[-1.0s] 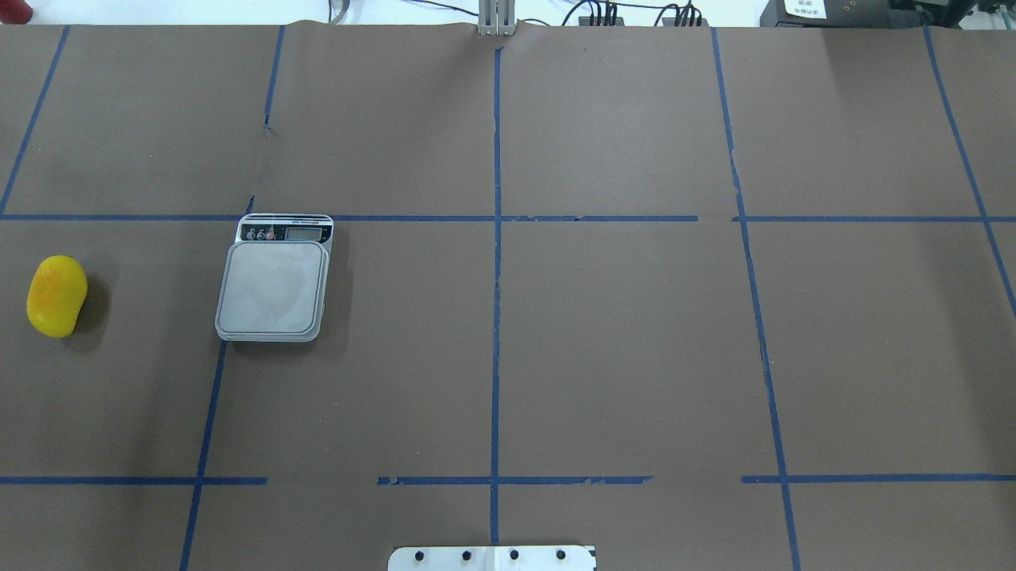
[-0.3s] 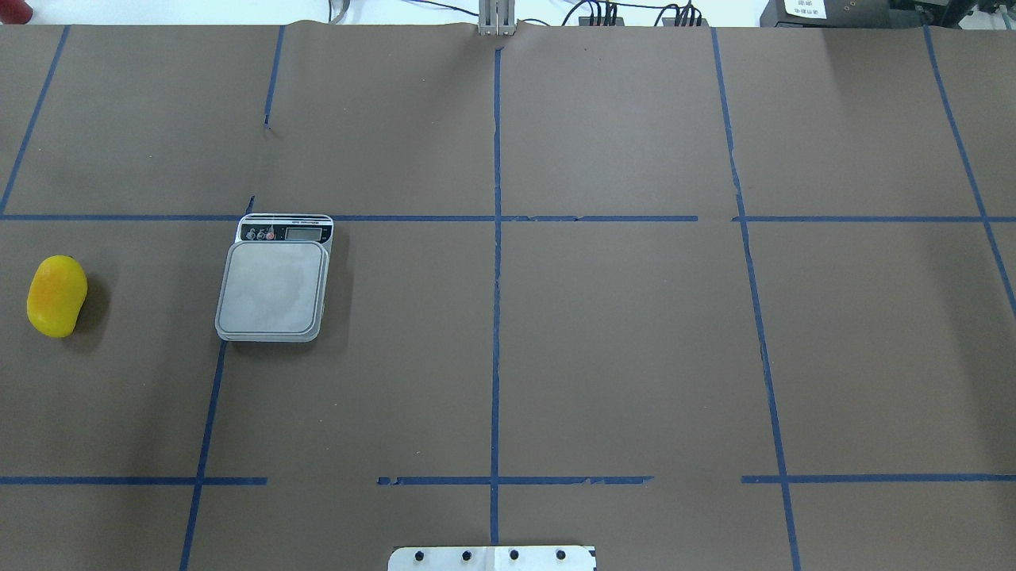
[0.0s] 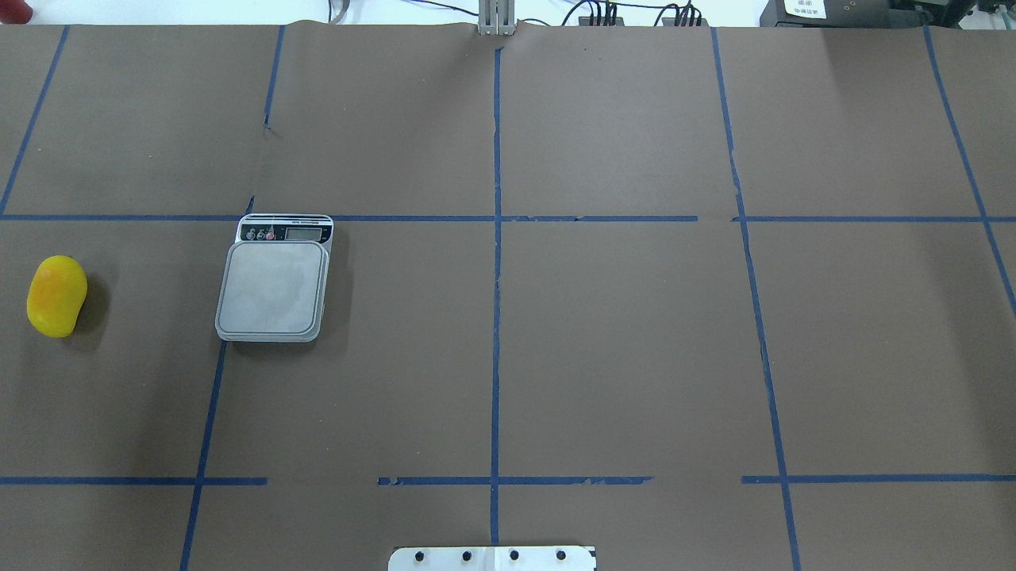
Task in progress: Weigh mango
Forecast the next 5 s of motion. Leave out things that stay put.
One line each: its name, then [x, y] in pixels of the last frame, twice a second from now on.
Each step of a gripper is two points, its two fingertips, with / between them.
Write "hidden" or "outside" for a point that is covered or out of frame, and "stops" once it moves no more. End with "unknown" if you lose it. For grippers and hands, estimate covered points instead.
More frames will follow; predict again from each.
yellow mango: [57, 295] [57, 295] [60, 296] [70, 299] [98, 296] [156, 283] [215, 270] [256, 261] stops
black robot gripper: outside [30, 264]/[34, 254] [62, 271]/[66, 261] [86, 285]/[88, 272] [123, 288]/[123, 274] [180, 274]/[181, 259] [237, 260]/[239, 245] [266, 248]/[269, 233] [232, 239]/[236, 227] [198, 230]/[202, 220] outside

